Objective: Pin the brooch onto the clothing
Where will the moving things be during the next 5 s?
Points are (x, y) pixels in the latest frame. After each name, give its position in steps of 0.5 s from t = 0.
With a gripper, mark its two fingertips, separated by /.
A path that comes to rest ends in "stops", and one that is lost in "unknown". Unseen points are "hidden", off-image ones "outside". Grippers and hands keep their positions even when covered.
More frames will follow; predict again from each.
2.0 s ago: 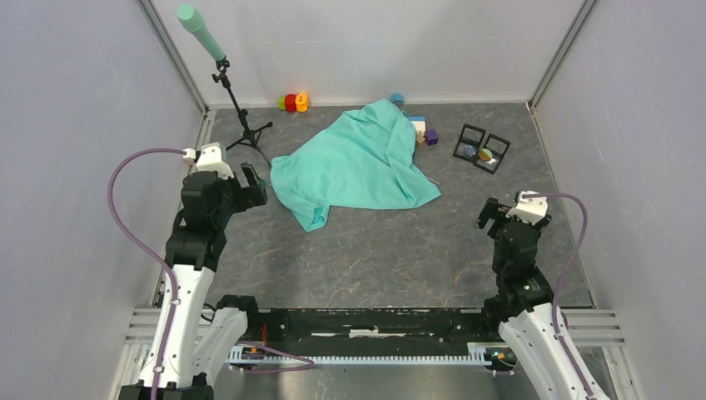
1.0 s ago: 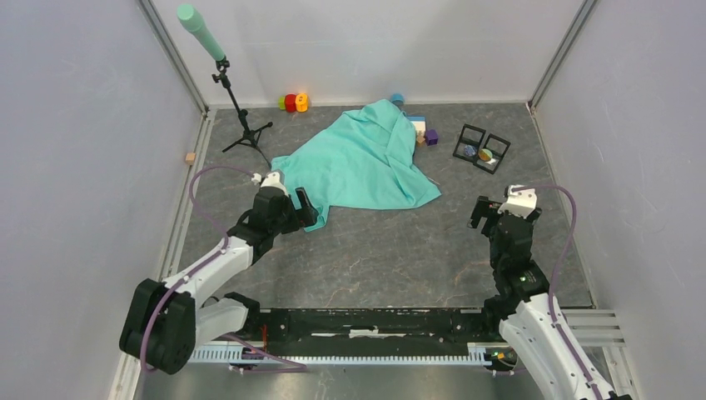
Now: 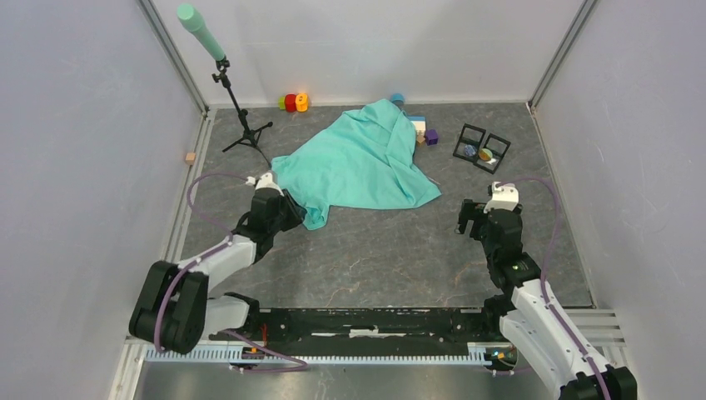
teal T-shirt: (355, 166) (355, 166) (355, 166) (355, 166) (355, 166) (349, 170) (347, 172) (347, 172) (347, 172) (347, 172) (346, 151)
robot's left gripper: (299, 212)/(304, 209) (279, 225)/(287, 220) (302, 212)/(313, 207) (305, 210)/(313, 206) (303, 201)/(303, 201) (272, 219)/(272, 219) (272, 241)/(281, 230) (265, 249)/(277, 235) (270, 240)/(277, 233) (277, 236)/(277, 236) (241, 177)/(241, 177)
robot's right gripper: (461, 213)/(493, 215) (446, 221)/(476, 219) (442, 219)/(472, 216) (446, 219)/(476, 216) (445, 222)/(475, 219) (428, 211)/(455, 206) (422, 199)/(440, 196) (421, 200)/(438, 197) (425, 196)/(442, 193) (425, 195)/(433, 193) (442, 150)/(442, 150)

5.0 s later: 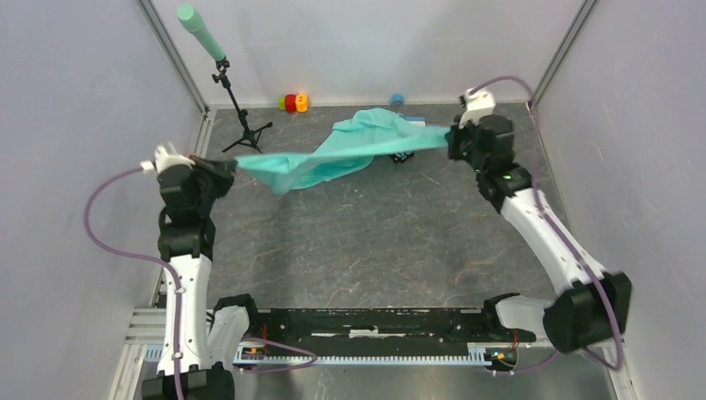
teal T-shirt: (346, 149) (367, 130) (374, 187) (366, 193) (367, 224) (371, 249) (373, 261) (373, 261) (369, 256) (363, 240) (357, 231)
robot's left gripper: (233, 161)/(233, 161) (175, 59)/(175, 59) (207, 69)/(207, 69) (188, 119)/(188, 119) (188, 110)/(188, 110) (273, 155)/(289, 141) (301, 171)/(323, 162) (307, 225)/(328, 214) (302, 217)/(320, 202) (288, 200)/(302, 182) (278, 196)/(296, 179)
robot's right gripper: (449, 134)/(449, 134) (545, 74)/(545, 73) (519, 101)/(519, 101) (550, 157)/(550, 157) (540, 144)/(540, 144) (445, 181)/(473, 170) (450, 184)/(482, 177) (438, 237)/(466, 234) (431, 229)/(458, 226) (422, 206)/(448, 203) (416, 185)/(442, 178)

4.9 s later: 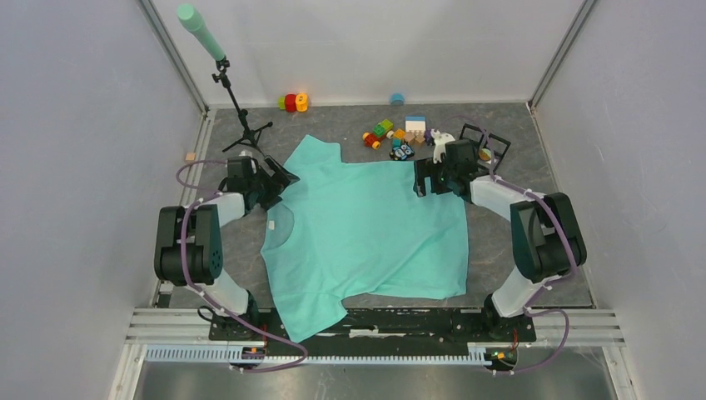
robot's left gripper: (281, 196)/(297, 178) (298, 202)/(322, 194) (302, 234)/(325, 226) (304, 234)/(328, 226) (297, 229)/(320, 220) (292, 230)/(315, 219) (321, 236)/(345, 235) (363, 259)/(383, 270) (366, 283)/(383, 297) (366, 295)/(381, 309) (366, 282)/(385, 295)
robot's right gripper: (415, 188)/(441, 182) (435, 196)/(464, 190) (448, 256)/(472, 254) (453, 283)/(469, 283) (461, 281)/(462, 281) (465, 274)/(477, 274) (443, 235)/(466, 235) (409, 207)/(428, 205) (400, 204)/(418, 202) (400, 204)/(420, 201) (405, 200)/(428, 196)

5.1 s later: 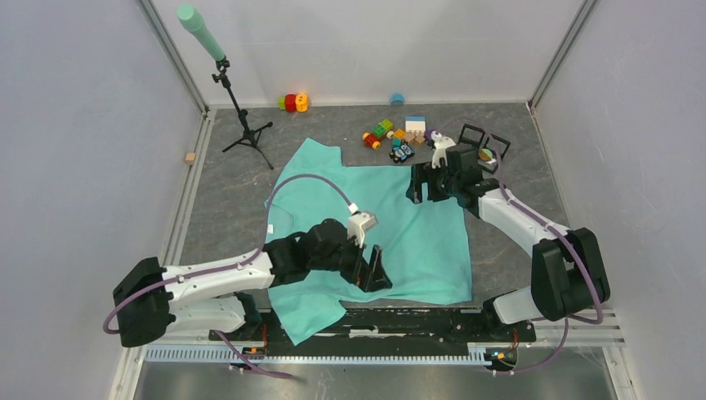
robot's left gripper: (372, 269)/(391, 283) (312, 205)/(339, 205) (284, 194)/(311, 192) (270, 194)/(298, 191) (273, 196)/(301, 193) (275, 196)/(302, 193) (275, 196)/(302, 193) (274, 196)/(301, 193) (273, 196)/(300, 193) (275, 196)/(302, 193) (287, 199)/(311, 198)
robot's right gripper: (408, 193)/(433, 188) (439, 176)/(466, 171) (461, 173)/(485, 166) (462, 158)/(479, 151) (459, 147)/(470, 141) (461, 147)/(468, 142) (464, 150)/(471, 145) (469, 149)/(473, 146) (472, 150)/(473, 149) (480, 151)/(480, 151) (453, 160)/(453, 160)

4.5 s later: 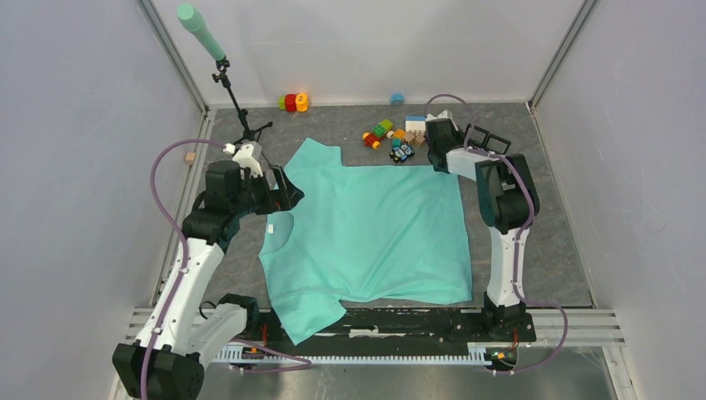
round brooch: hidden hidden (393, 221) (375, 222) (363, 223) (362, 226) (362, 229) stops
robot's left gripper: (275, 196)/(302, 193) (288, 199)/(312, 198) (342, 228)/(358, 240) (349, 232)/(362, 245) (358, 232)/(363, 240) (359, 231)/(362, 238) (361, 234)/(362, 237) stops
robot's right gripper: (480, 151)/(480, 151) (452, 162)/(452, 162) (400, 213)/(400, 213) (380, 219)/(380, 219) (369, 219)/(369, 219) (368, 222)/(368, 222) (367, 225)/(367, 225) (368, 227)/(368, 227) (368, 236)/(367, 222) (364, 236)/(363, 228) (361, 233)/(361, 233)

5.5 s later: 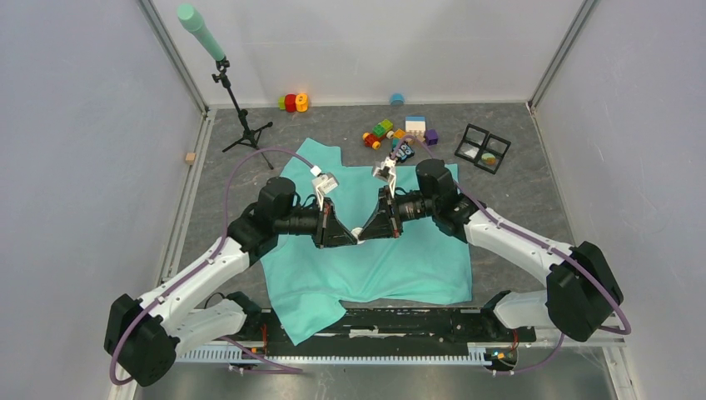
round brooch: (357, 234) (350, 231) (342, 227) (326, 226) (307, 229) (302, 231) (304, 239) (313, 256) (316, 257) (322, 257) (325, 256)
robot's left gripper: (358, 241)/(358, 241) (357, 233)/(357, 233) (347, 229)/(347, 229) (322, 241)/(322, 241) (304, 232)/(304, 232) (301, 234)/(301, 234) (305, 244)/(305, 244) (313, 261)/(313, 261) (316, 261)/(316, 261) (325, 261)/(325, 261) (326, 260)/(326, 260)
robot's right gripper: (359, 234)/(359, 234) (362, 233)/(366, 219) (373, 217)/(388, 197) (362, 258)/(378, 243) (326, 256)/(335, 245) (333, 254)/(336, 251) (334, 253)/(334, 253) stops

